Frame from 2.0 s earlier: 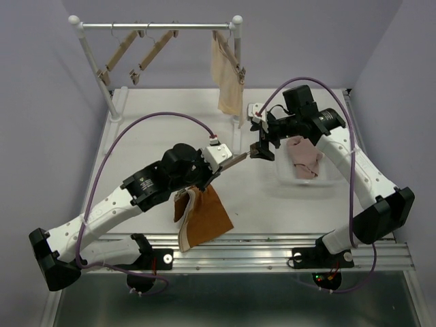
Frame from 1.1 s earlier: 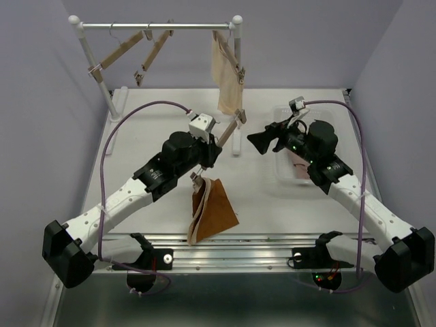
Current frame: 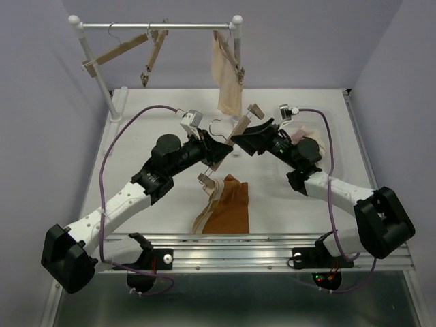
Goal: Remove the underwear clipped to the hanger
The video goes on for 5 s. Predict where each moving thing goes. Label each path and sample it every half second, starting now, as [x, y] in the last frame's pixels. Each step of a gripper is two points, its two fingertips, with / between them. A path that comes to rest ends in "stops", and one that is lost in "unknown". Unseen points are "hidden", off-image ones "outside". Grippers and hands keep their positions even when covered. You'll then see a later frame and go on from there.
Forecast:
brown underwear with beige waistband: [225, 208] [227, 208] [230, 207] [232, 206] [231, 205] [230, 201] [230, 200] [228, 196] [230, 198] stops
wooden clip hanger: [230, 144] [233, 141] [236, 137] [241, 136] [240, 135] [238, 132] [234, 132] stops
robot's left gripper: [230, 146]/[232, 147] [231, 147]/[232, 147] [223, 144]/[237, 152] [213, 150]/[229, 156] [209, 154]/[225, 160] [208, 157]/[224, 162] [207, 160]/[222, 166] [207, 161]/[218, 165] [214, 165]/[214, 165] [214, 164]/[214, 165] [206, 156]/[221, 163]
robot's right gripper: [231, 136]/[235, 130] [228, 130]/[228, 129] [232, 128]/[232, 127] [238, 125]/[238, 125] [237, 123]/[238, 123] [235, 120]/[236, 119] [232, 118]/[232, 118] stops

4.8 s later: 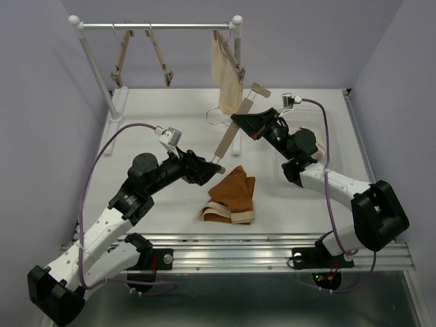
wooden clip hanger: [236, 129] [235, 130] [235, 131] [230, 131] [215, 131] [205, 123] [202, 105] [207, 84] [208, 64] [203, 52] [196, 46]
robot's left gripper: [205, 159]/[220, 166] [215, 150]/[229, 158] [227, 147]/[231, 151] [229, 149]/[229, 149] [207, 152]/[209, 153] [200, 147]/[201, 147] [203, 122]/[205, 121] [210, 100]/[212, 99] [210, 82]/[212, 81] [199, 67]/[201, 66] [192, 63]/[194, 63]
robot's right gripper: [232, 114]/[233, 114] [231, 117]/[231, 116] [230, 117]/[230, 117] [232, 117]/[232, 116] [236, 115]/[242, 112] [243, 115]/[251, 115] [252, 112]/[263, 114] [256, 110]/[269, 112] [261, 108]/[275, 110] stops

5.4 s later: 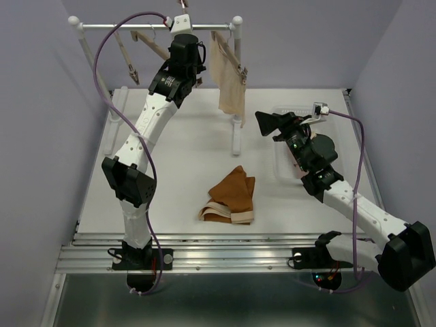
wooden clip hanger: [191, 42] [186, 37] [182, 33] [182, 36] [181, 43] [181, 51] [177, 49] [173, 51] [174, 52] [177, 51] [178, 51]
robot's left gripper: [192, 59]/[194, 58] [185, 54]/[187, 53] [183, 51]/[185, 50] [183, 54]/[185, 53] [182, 60]/[185, 60] [170, 69]/[194, 64] [174, 61]/[200, 57] [208, 56]/[233, 54] [220, 59]/[244, 55] [218, 59]/[242, 55] [217, 60]/[238, 57]
robot's right gripper: [257, 111]/[272, 113] [257, 111]/[272, 113] [255, 112]/[271, 114] [255, 112]/[271, 114] [255, 112]/[270, 114] [254, 111]/[270, 112] [256, 113]/[274, 113] [273, 110]/[293, 112] [276, 113]/[297, 116] stops

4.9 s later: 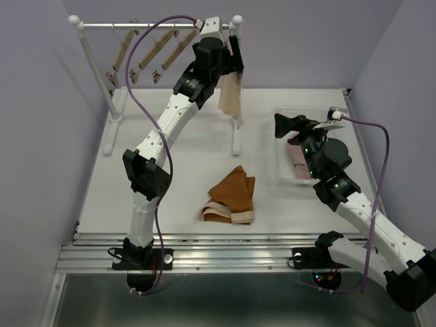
brown underwear with beige waistband: [230, 199] [230, 199] [230, 199] [230, 199] [230, 199] [230, 199] [252, 168] [285, 127] [298, 148] [298, 158] [298, 158]
beige underwear: [228, 78] [223, 76] [228, 72] [212, 69] [205, 91] [199, 116] [198, 128] [198, 134] [212, 154] [217, 176] [212, 183]
wooden clip hanger: [229, 52] [226, 51] [224, 49] [215, 43] [206, 69] [194, 96] [191, 108] [194, 114] [209, 134] [217, 157] [217, 165]
robot's left gripper: [216, 60]/[239, 56] [222, 59]/[228, 58] [222, 58]/[223, 58] [211, 52]/[213, 52] [202, 78]/[204, 78] [188, 110]/[190, 110] [182, 118]/[184, 118] [189, 126]/[191, 127] [209, 146]/[211, 147] [205, 165]/[206, 167] [204, 170]/[205, 172]
robot's right gripper: [277, 113]/[299, 116] [277, 113]/[299, 116] [275, 114]/[296, 116] [273, 115]/[295, 117] [258, 122]/[280, 118] [222, 168]/[240, 156] [242, 178]/[243, 178] [301, 109]/[302, 110] [269, 121]/[295, 117] [256, 153]/[256, 127] [260, 169]/[253, 143]

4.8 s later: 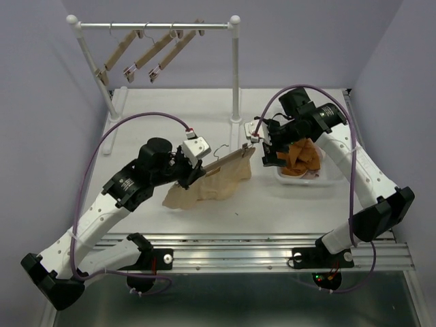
beige underwear: [212, 183] [212, 183] [212, 185] [201, 202] [205, 207] [223, 196] [229, 189] [231, 190] [232, 189] stops
wooden clip hanger: [217, 164] [217, 166] [217, 169] [217, 166] [219, 152] [225, 134] [232, 121] [236, 120] [237, 120] [239, 124] [238, 125]
robot's left gripper: [204, 170]/[205, 171] [205, 172]/[206, 174] [205, 173]/[206, 174] [204, 173]/[205, 175] [209, 161]/[211, 162] [217, 144]/[218, 145] [222, 134]/[223, 135] [225, 135]/[226, 135] [219, 131]/[230, 136] [200, 135]/[215, 139] [211, 154]/[222, 163]
robot's right gripper: [262, 166]/[257, 140] [255, 167]/[249, 142] [249, 162]/[246, 153] [247, 159]/[246, 154] [244, 139]/[256, 115] [237, 130]/[254, 122] [233, 120]/[244, 115] [229, 115]/[233, 111] [229, 111]/[230, 110] [234, 111]/[234, 110] [234, 109]/[235, 109]

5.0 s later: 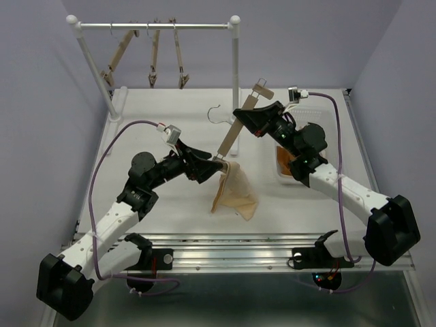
beige underwear: [234, 191] [234, 191] [242, 198] [243, 198] [243, 198] [243, 199] [242, 199] [251, 159] [290, 136] [297, 141] [297, 141]
wooden clip hanger: [238, 125] [236, 125] [237, 125] [237, 125] [236, 124] [221, 125] [193, 131] [190, 133] [196, 129] [202, 104] [206, 80]
robot's left gripper: [211, 154]/[222, 163] [217, 158]/[223, 167] [219, 162]/[220, 163] [213, 149]/[224, 160] [233, 148]/[233, 148] [215, 145]/[216, 145] [190, 151]/[192, 150] [190, 154]/[192, 154] [196, 151]/[198, 151] [201, 127]/[203, 127] [205, 97]/[207, 97]
robot's right gripper: [234, 109]/[235, 109] [232, 108]/[232, 107] [232, 107]/[233, 107] [231, 109]/[232, 109] [232, 110]/[232, 109] [229, 135]/[243, 129] [228, 198]/[246, 186] [252, 167]/[253, 167] [305, 115]/[317, 119] [296, 115]/[322, 122] [298, 115]/[324, 123]

